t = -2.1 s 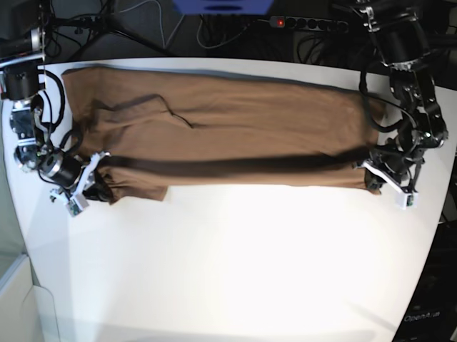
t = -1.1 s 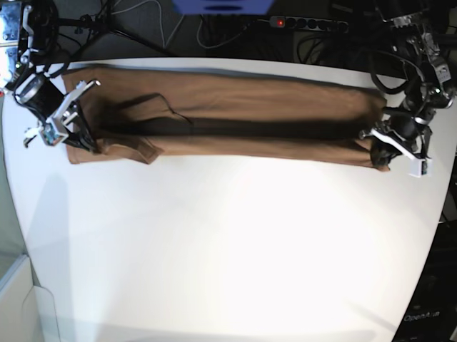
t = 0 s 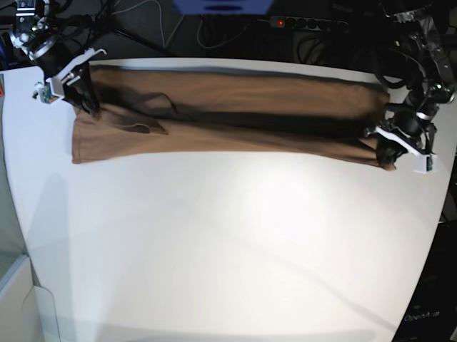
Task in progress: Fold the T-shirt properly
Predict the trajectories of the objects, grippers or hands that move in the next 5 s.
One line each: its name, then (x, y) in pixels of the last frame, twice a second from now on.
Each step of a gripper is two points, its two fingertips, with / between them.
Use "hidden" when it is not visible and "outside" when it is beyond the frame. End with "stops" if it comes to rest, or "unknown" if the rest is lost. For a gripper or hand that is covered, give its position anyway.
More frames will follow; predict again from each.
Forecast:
robot's left gripper: (382, 164)/(380, 164) (380, 144)/(378, 143) (380, 139)/(378, 139) (371, 132)/(369, 132) (394, 128)/(374, 123) (394, 126)/(373, 121) (416, 127)/(395, 124) (382, 131)/(367, 127) (368, 130)/(366, 130) (379, 138)/(377, 138) (370, 146)/(368, 146)
robot's right gripper: (94, 116)/(93, 117) (93, 113)/(92, 114) (92, 113)/(91, 114) (92, 116)/(91, 117) (94, 115)/(89, 117) (73, 117)/(58, 120) (71, 119)/(56, 122) (74, 118)/(70, 119) (81, 118)/(79, 119) stops

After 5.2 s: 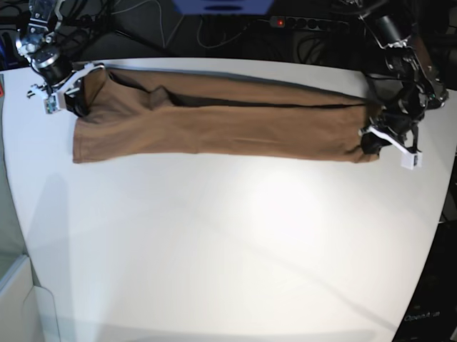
robot's left gripper: (367, 150)/(366, 150) (368, 151)/(364, 151) (379, 159)/(365, 161) (381, 151)/(367, 152) (382, 138)/(373, 139) (384, 140)/(372, 141) (389, 137)/(376, 138) (386, 145)/(373, 146) (376, 145)/(372, 145) (372, 158)/(368, 158) (386, 140)/(382, 140)
robot's right gripper: (82, 117)/(80, 118) (81, 117)/(79, 118) (80, 117)/(78, 118) (80, 117)/(78, 117) (80, 120)/(77, 120) (80, 120)/(77, 120) (80, 122)/(77, 123) (79, 122)/(77, 123) (79, 122)/(77, 123) (84, 126)/(81, 126) (86, 126)/(84, 127)

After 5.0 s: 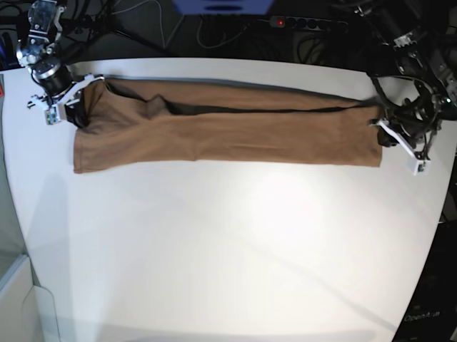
brown T-shirt: (220, 126) (223, 128) (220, 129) (218, 131) (215, 132) (207, 133) (192, 133) (185, 133) (180, 133) stops
robot's left gripper: (386, 143)/(382, 142) (388, 136)/(384, 136) (400, 135)/(380, 136) (366, 147)/(361, 147) (372, 161)/(369, 160) (333, 164)/(330, 163) (276, 169)/(273, 168) (245, 155)/(242, 153) (227, 151)/(224, 149) (214, 149)/(212, 147) (224, 156)/(197, 139)

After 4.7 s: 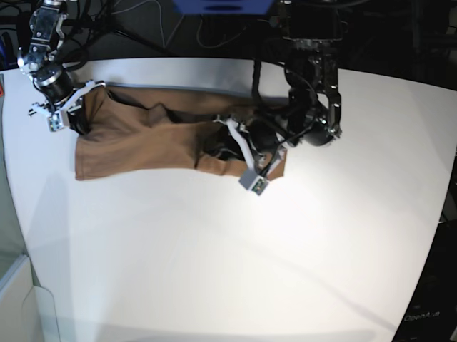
robot's left gripper: (217, 153)/(209, 148) (225, 164)/(200, 148) (194, 151)/(171, 130) (241, 169)/(219, 154) (199, 130)/(178, 112) (224, 144)/(214, 136) (251, 150)/(250, 150) (250, 147)/(249, 147) (252, 147)/(251, 147) (255, 147)/(254, 147) (257, 148)/(256, 148)
robot's right gripper: (87, 132)/(84, 132) (86, 131)/(84, 132) (86, 131)/(84, 132) (86, 131)/(84, 132) (86, 131)/(84, 132) (86, 131)/(84, 132) (86, 131)/(84, 132) (68, 137)/(66, 138) (58, 139)/(38, 138) (42, 133)/(22, 132) (58, 149)/(38, 151)

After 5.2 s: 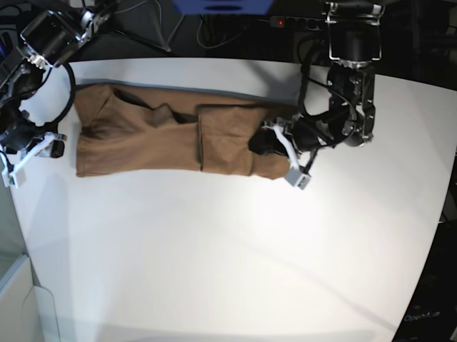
brown T-shirt: (184, 133) (185, 133) (188, 133) (188, 133) (194, 141) (201, 149) (211, 151) (222, 148) (223, 149) (219, 151) (217, 153)
robot's left gripper: (257, 148)/(256, 148) (261, 148)/(260, 148) (262, 151)/(261, 151) (262, 151)/(260, 151) (258, 158)/(257, 157) (237, 161)/(236, 161) (236, 161)/(235, 161) (243, 160)/(242, 159) (276, 162)/(275, 162) (266, 159)/(265, 159) (264, 159)/(263, 158)
robot's right gripper: (63, 157)/(45, 155) (79, 137)/(63, 133) (105, 134)/(89, 132) (104, 132)/(101, 132) (95, 166)/(91, 166) (163, 163)/(159, 166) (232, 155)/(229, 159) (250, 142)/(247, 146) (250, 148)/(247, 151) (251, 151)/(248, 154) (269, 160)/(266, 164)

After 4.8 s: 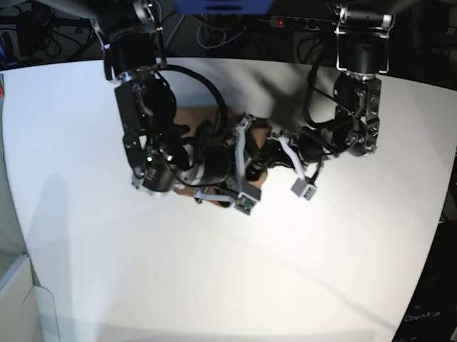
robot's left gripper: (264, 159)/(263, 159) (264, 159)/(263, 158) (264, 159)/(263, 159) (268, 158)/(267, 158) (268, 158)/(267, 158) (278, 158)/(277, 157) (295, 154)/(294, 154) (300, 146)/(299, 146) (331, 138)/(330, 138) stops
robot's right gripper: (265, 160)/(263, 163) (262, 159)/(260, 163) (241, 153)/(239, 156) (264, 159)/(258, 167) (272, 156)/(260, 177) (233, 162)/(230, 168) (213, 155)/(210, 160) (249, 162)/(247, 167) (256, 155)/(255, 161) (234, 147)/(233, 152) (247, 152)/(246, 157)

